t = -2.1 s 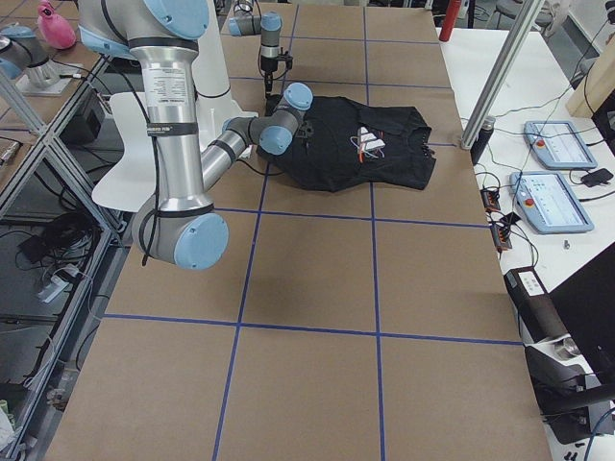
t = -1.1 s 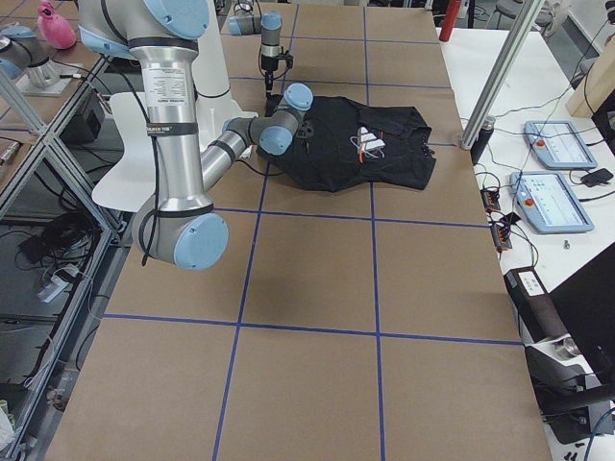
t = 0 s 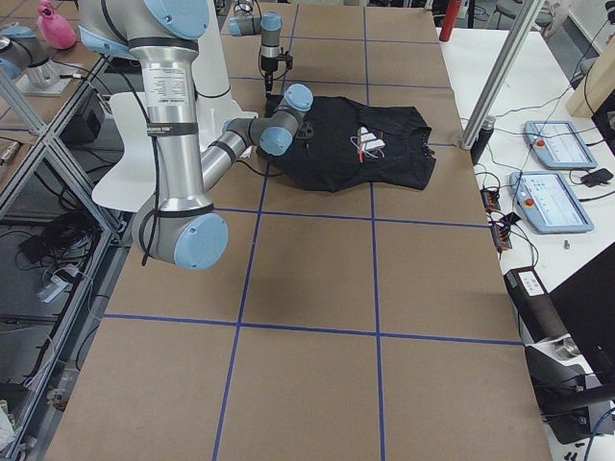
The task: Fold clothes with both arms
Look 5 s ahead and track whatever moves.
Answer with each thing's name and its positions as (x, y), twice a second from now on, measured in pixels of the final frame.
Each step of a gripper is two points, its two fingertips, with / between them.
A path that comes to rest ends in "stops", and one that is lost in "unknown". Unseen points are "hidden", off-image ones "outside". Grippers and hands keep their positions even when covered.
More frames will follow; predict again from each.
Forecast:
black printed T-shirt: (348, 143) (348, 143) (346, 139) (342, 135) (328, 133) (318, 132) (328, 132) (338, 132) (348, 134) (354, 135) (356, 137)
robot's left gripper: (268, 96)/(268, 99) (270, 96)/(270, 97) (271, 84)/(271, 84) (262, 70)/(262, 70) (250, 60)/(250, 60) (250, 55)/(250, 55) (271, 46)/(271, 46) (304, 46)/(304, 46) (326, 53)/(326, 53) (340, 62)/(340, 62) (359, 70)/(359, 70)
robot's right gripper: (268, 150)/(268, 150) (268, 149)/(268, 150) (272, 145)/(272, 146) (257, 136)/(257, 137) (238, 139)/(238, 139) (242, 150)/(242, 150) (277, 157)/(277, 157) (311, 158)/(311, 159) (340, 165)/(340, 166) (365, 161)/(365, 161) (382, 160)/(382, 160)

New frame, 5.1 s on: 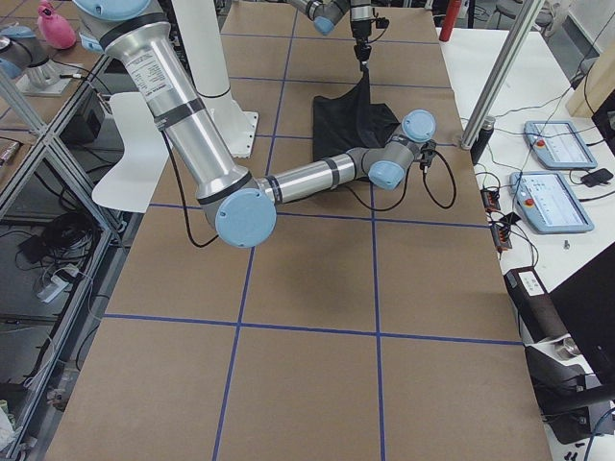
robot's left gripper: (363, 71)/(363, 71) (378, 73)/(378, 73) (381, 75)/(381, 75) (381, 77)/(381, 77) (383, 75)/(383, 76) (382, 73)/(383, 74) (379, 70)/(386, 72) (378, 69)/(387, 70) (379, 65)/(387, 66) (379, 62)/(387, 62) (379, 61)/(387, 60)
robot's right gripper: (384, 160)/(384, 161) (395, 162)/(395, 162) (399, 172)/(399, 173) (400, 178)/(400, 178) (402, 170)/(402, 171) (402, 163)/(401, 164) (404, 155)/(398, 173) (388, 154)/(380, 177) (358, 166)/(349, 186) (340, 171)/(332, 192) (335, 173)/(327, 193)

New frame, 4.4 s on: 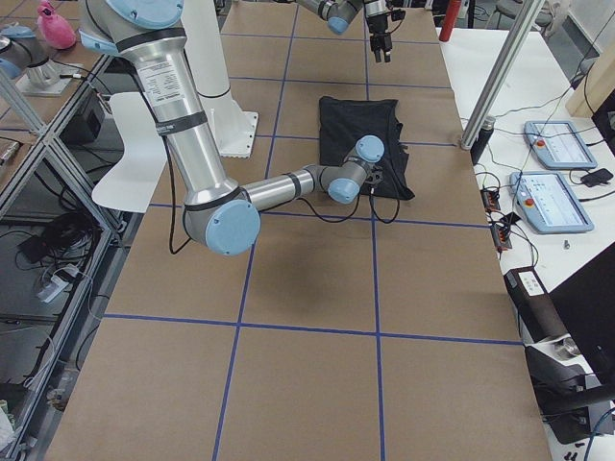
black printed T-shirt: (362, 146) (362, 146) (362, 146) (361, 146) (359, 147) (342, 152) (327, 150) (312, 148) stops
robot's left gripper: (379, 63)/(387, 63) (379, 61)/(387, 61) (379, 60)/(387, 59) (379, 60)/(387, 59) (379, 59)/(387, 58) (378, 58)/(386, 57) (378, 57)/(385, 56) (376, 58)/(384, 57) (363, 62)/(370, 62) (346, 79)/(352, 82) (340, 89)/(345, 94)
robot's right gripper: (342, 171)/(334, 191) (336, 173)/(328, 193) (333, 175)/(326, 193) (330, 179)/(325, 190) (321, 177)/(320, 178) (287, 157)/(287, 157) (260, 130)/(259, 130) (258, 117)/(254, 126) (291, 109)/(282, 131) (320, 109)/(310, 132) (327, 109)/(317, 132)

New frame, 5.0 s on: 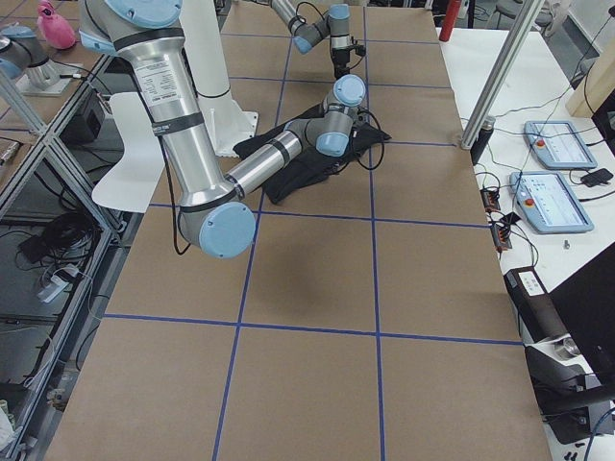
black printed T-shirt: (310, 148) (310, 148) (310, 148) (310, 148) (310, 148) (310, 148) (322, 147) (335, 145) (341, 145) stops
robot's left gripper: (340, 89)/(345, 93) (334, 95)/(339, 100) (333, 97)/(338, 102) (333, 99)/(336, 103) (334, 102)/(335, 102) (338, 103)/(338, 103) (359, 107)/(360, 107) (382, 108)/(382, 108) (398, 113)/(399, 113) (405, 114)/(405, 114) (406, 106)/(412, 110)

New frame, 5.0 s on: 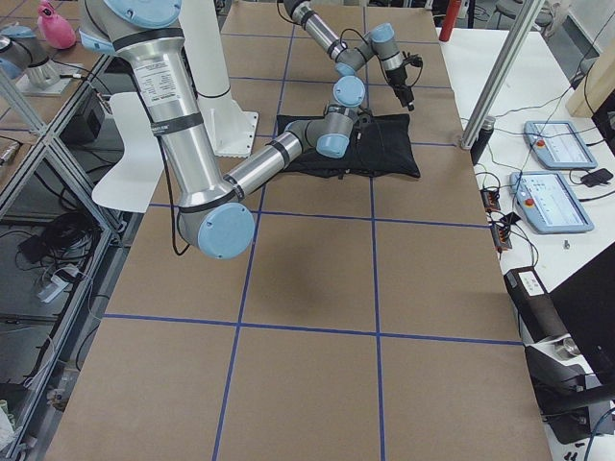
robot's left gripper: (406, 108)/(411, 111) (403, 95)/(409, 99) (385, 80)/(389, 84) (371, 70)/(375, 74) (367, 67)/(370, 71) stops
robot's right gripper: (333, 112)/(324, 135) (333, 114)/(325, 137) (332, 119)/(327, 141) (316, 129)/(316, 149) (297, 144)/(299, 160) (292, 154)/(296, 167) (292, 157)/(295, 170) (293, 158)/(297, 171) (292, 162)/(296, 175) (293, 164)/(296, 177) (294, 168)/(297, 181)

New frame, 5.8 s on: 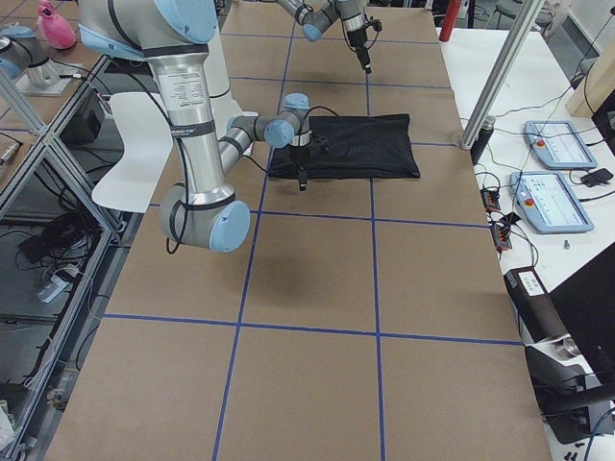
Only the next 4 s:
robot's right gripper: (299, 176)/(302, 190) (302, 169)/(306, 184) (297, 165)/(301, 180) (296, 162)/(301, 177) (296, 163)/(300, 177) (297, 165)/(302, 179) (300, 167)/(305, 180) (302, 164)/(307, 178) (304, 160)/(309, 173)

